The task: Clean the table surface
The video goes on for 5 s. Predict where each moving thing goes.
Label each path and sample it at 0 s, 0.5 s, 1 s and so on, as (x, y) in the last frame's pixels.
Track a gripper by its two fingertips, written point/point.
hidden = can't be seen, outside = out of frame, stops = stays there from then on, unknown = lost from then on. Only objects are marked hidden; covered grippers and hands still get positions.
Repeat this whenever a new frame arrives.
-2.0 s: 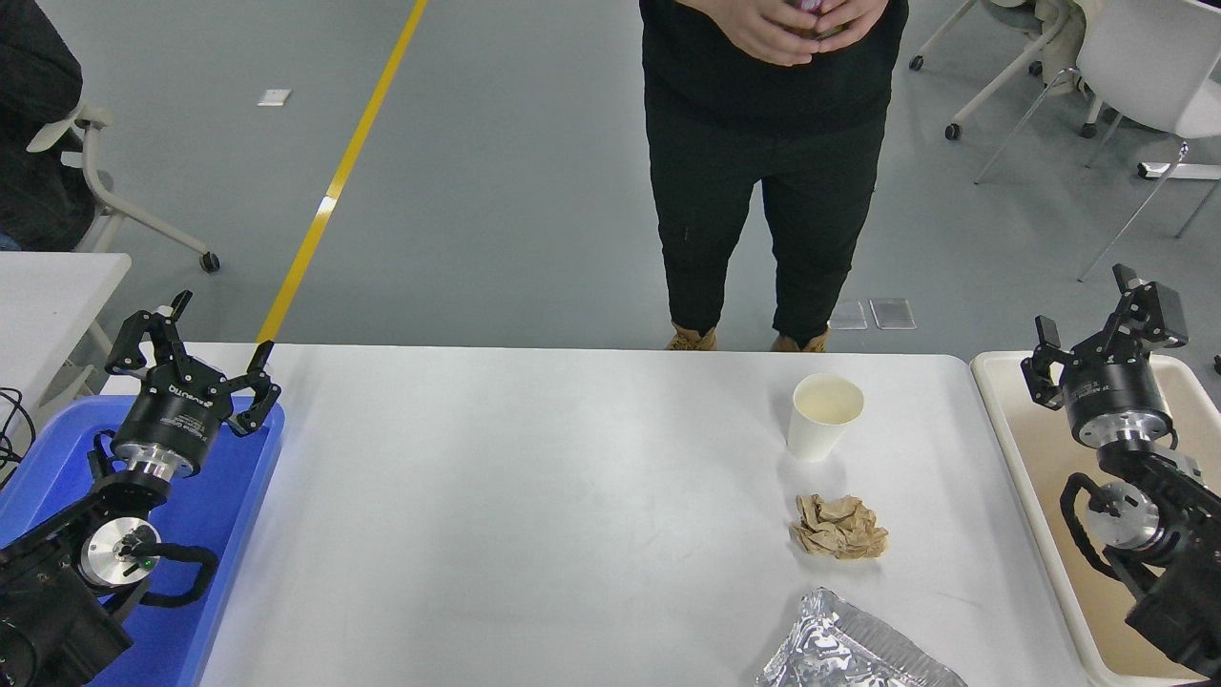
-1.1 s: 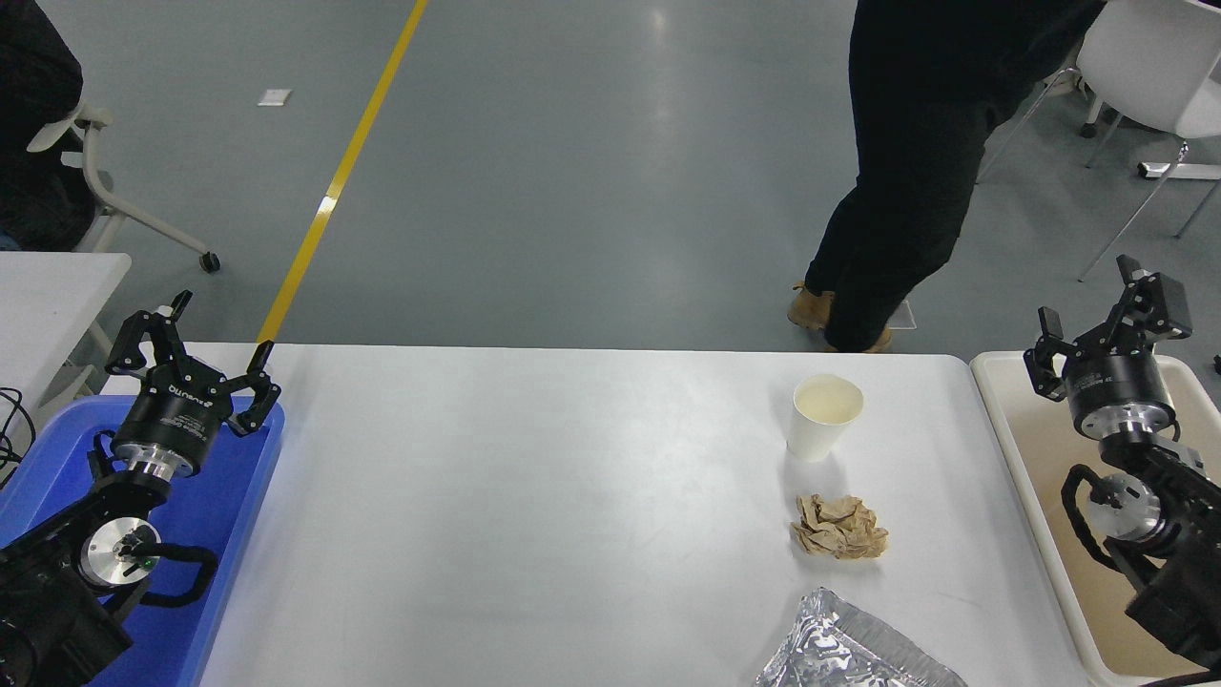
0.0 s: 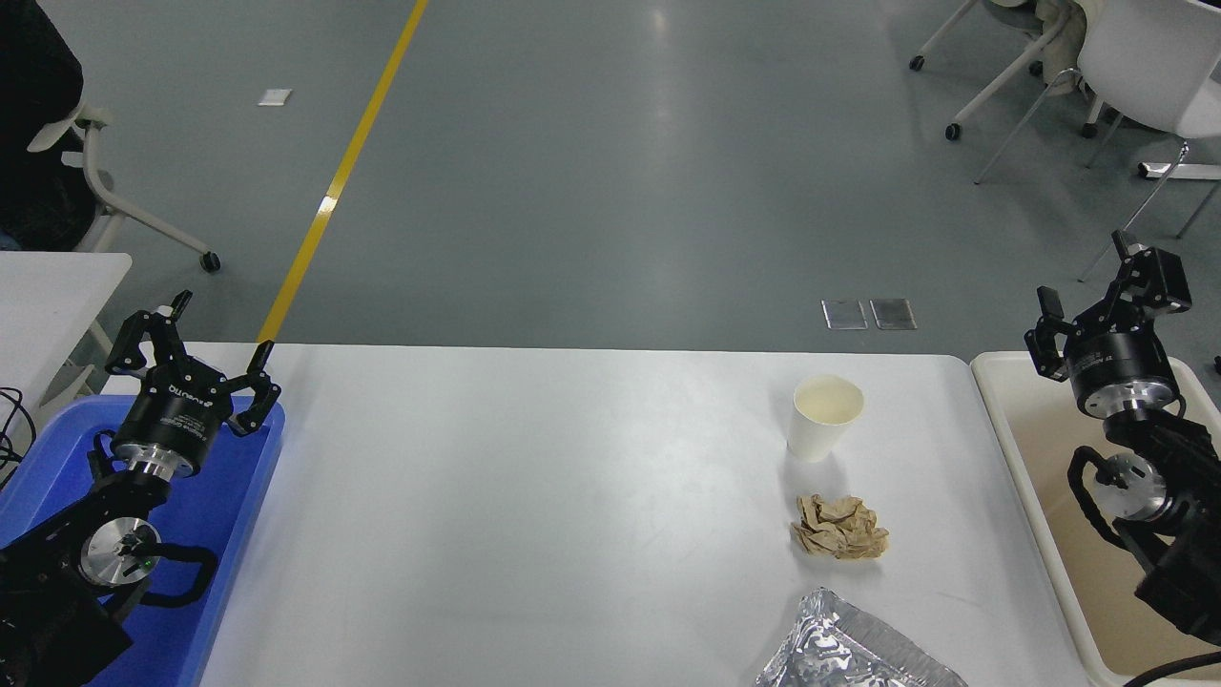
white paper cup: (822, 416) (822, 416) (822, 416) (822, 416) (822, 416) (822, 416) (822, 416) (822, 416) (818, 416) (809, 408) (810, 388)
robot's right gripper: (1126, 227)/(1053, 279) (1151, 181)/(1083, 242) (1053, 141)/(1042, 211) (947, 220)/(995, 254) (844, 316)/(904, 310) (809, 364)/(868, 344) (805, 400)/(860, 377) (807, 408)/(843, 391) (818, 403)/(836, 394) (828, 399)/(828, 399) (819, 389)/(819, 389)

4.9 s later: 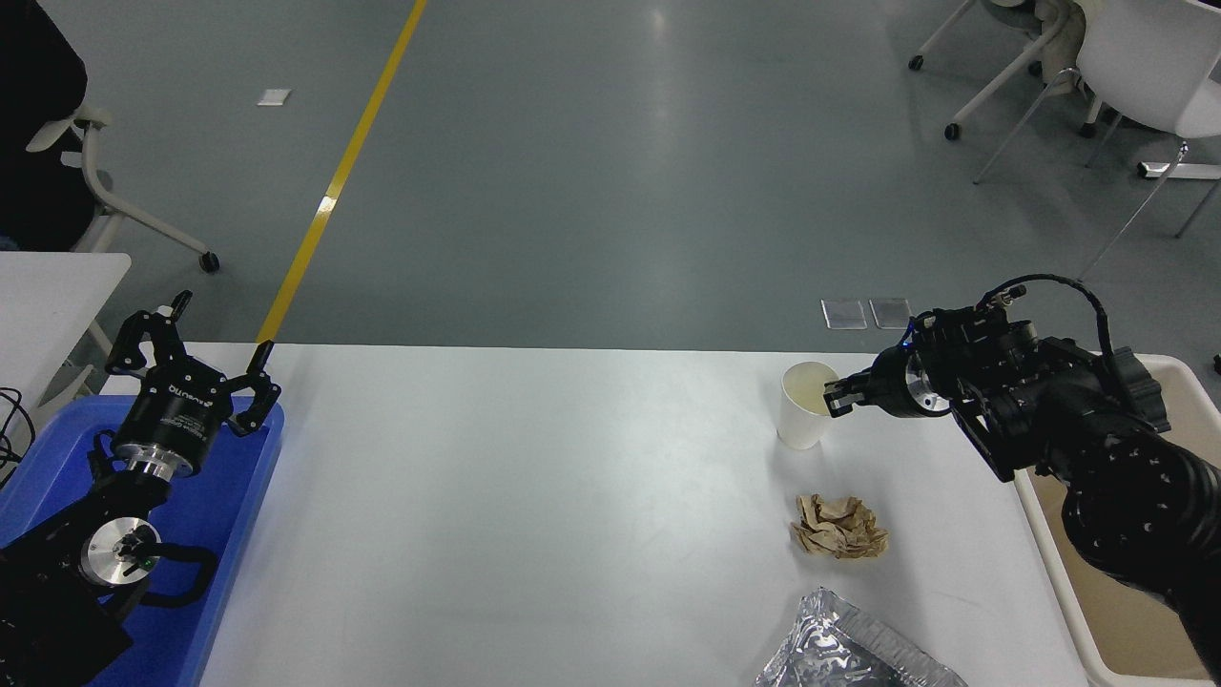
white paper cup: (807, 403) (820, 331) (859, 257) (936, 185) (1030, 180) (1149, 226) (1216, 291) (1219, 345) (1216, 412) (1173, 460) (1145, 489)
robot's right gripper: (823, 394)/(823, 394) (840, 331)/(840, 331) (886, 253)/(886, 253) (956, 188)/(956, 188) (1062, 192)/(1062, 192) (1172, 242)/(1172, 242) outside outside outside (1205, 476)/(1205, 476) (1168, 502)/(1168, 502)

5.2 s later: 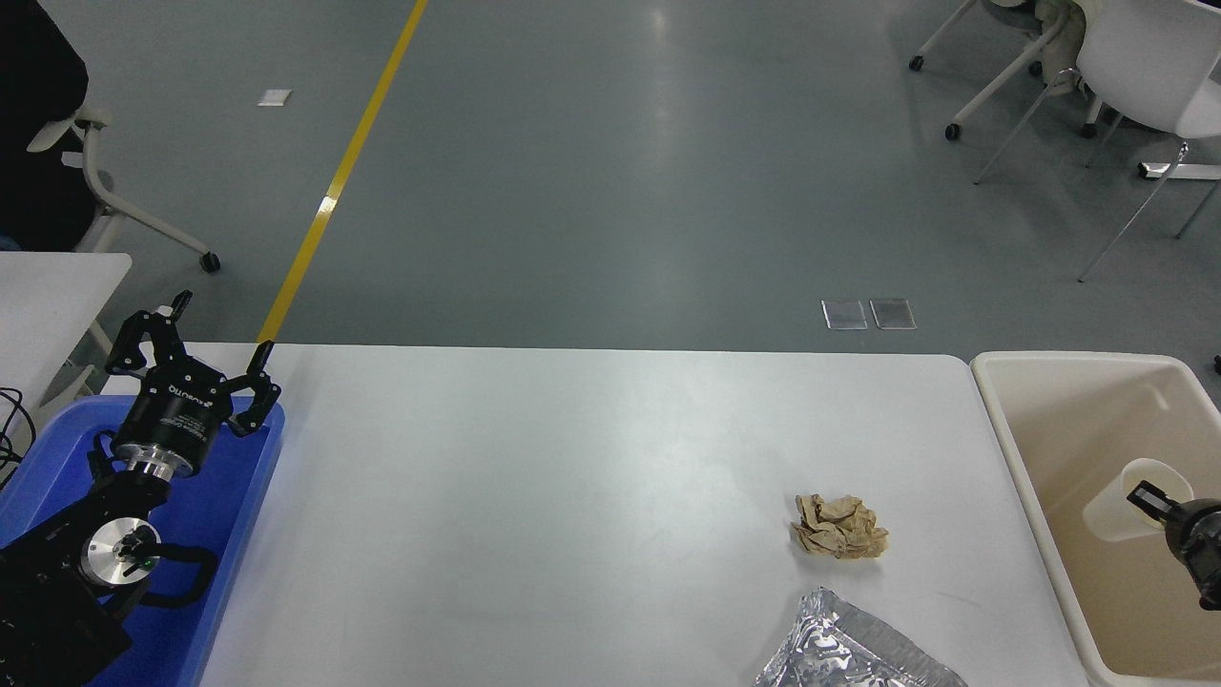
robot's right gripper: (1165, 512)/(1165, 512) (1163, 512)/(1175, 519) (1146, 485)/(1215, 530) (1181, 414)/outside outside outside outside/(1219, 197) outside/(1123, 123) (1140, 151)/(1051, 204) (1098, 226)/(1016, 271) (1140, 209)/(1053, 256)

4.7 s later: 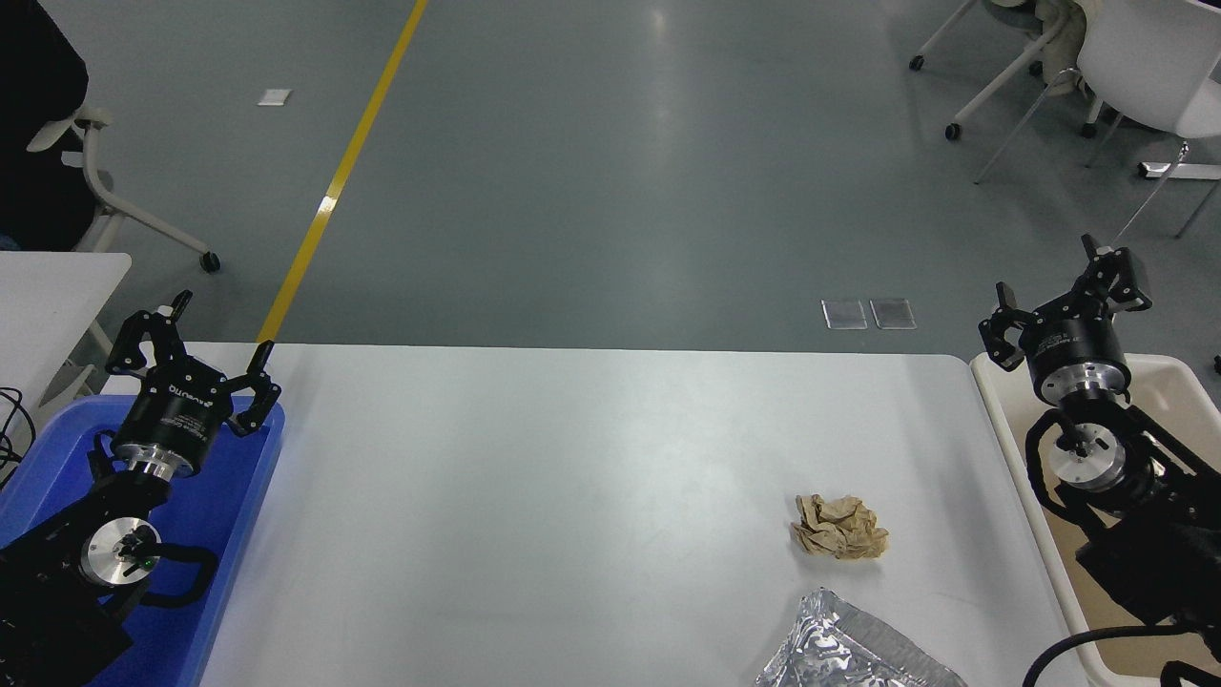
robot's right gripper: (1095, 232)/(1014, 276) (1198, 179)/(1111, 235) outside/(1172, 173) (1077, 106)/(1093, 172) (974, 236)/(1037, 255) (897, 341)/(963, 325) (869, 404)/(921, 366) (981, 507)/(1029, 468) (1009, 584)/(1055, 558) (927, 603)/(953, 560) (910, 646)/(920, 585)

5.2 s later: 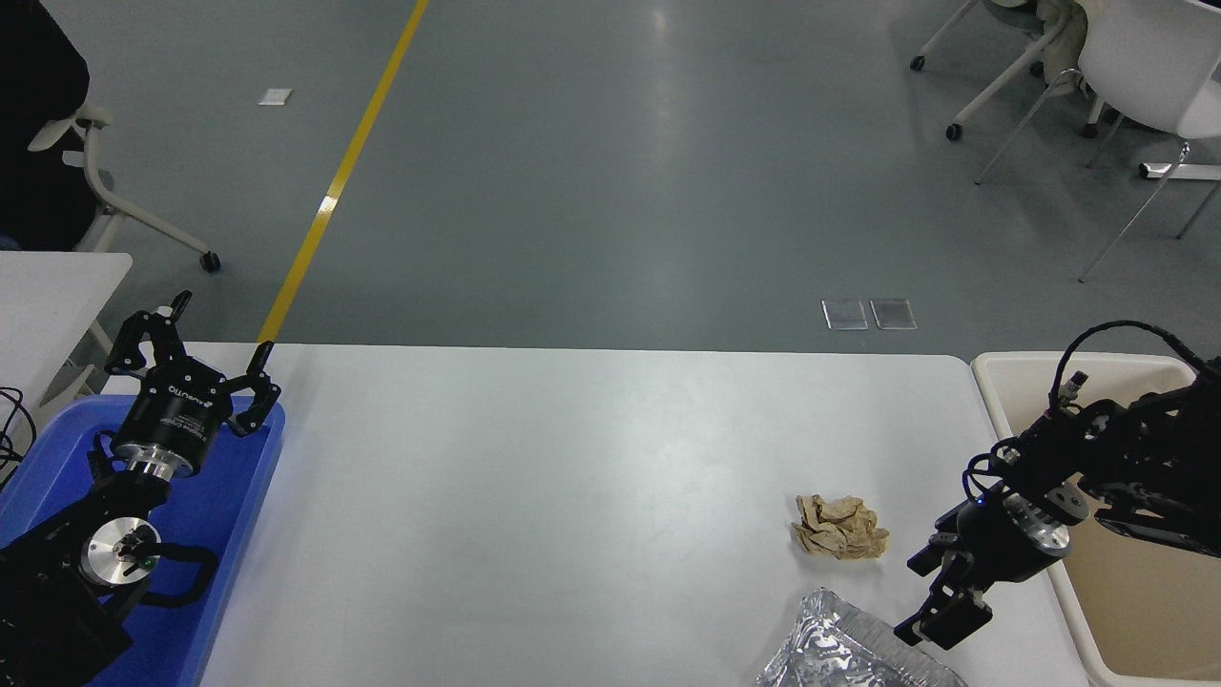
aluminum foil tray: (857, 670) (857, 670) (857, 670) (857, 670) (863, 669) (887, 662) (897, 643) (913, 622) (911, 575) (893, 463) (920, 354)
robot's right gripper: (907, 647)/(914, 583) (907, 683)/(911, 617) outside/(895, 634) (893, 683)/(894, 632) (912, 670)/(912, 665) (924, 662)/(924, 662) (926, 647)/(926, 647) (954, 605)/(954, 605) (955, 584)/(955, 584) (920, 461)/(920, 461) (961, 364)/(961, 364)

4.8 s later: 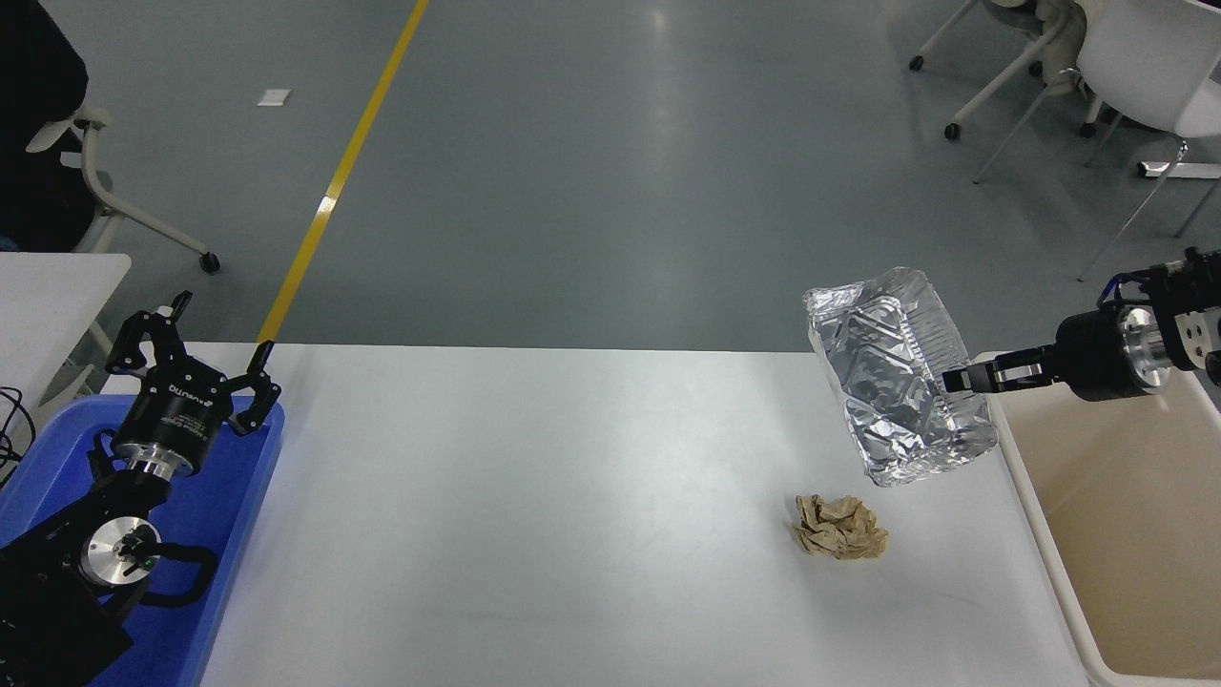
aluminum foil tray: (899, 376) (950, 325) (1012, 273) (1085, 291) (1159, 312) (1185, 358) (1182, 417) (1161, 456) (1141, 485) (1140, 495) hidden
robot's right gripper: (939, 391)/(939, 391) (991, 357)/(991, 357) (1040, 314)/(1040, 314) (1110, 349)/(1110, 349) (1201, 368)/(1201, 368) outside outside (1192, 514)/(1192, 514) (1179, 537)/(1179, 537) (1172, 533)/(1189, 547) (1170, 508)/(1217, 552)

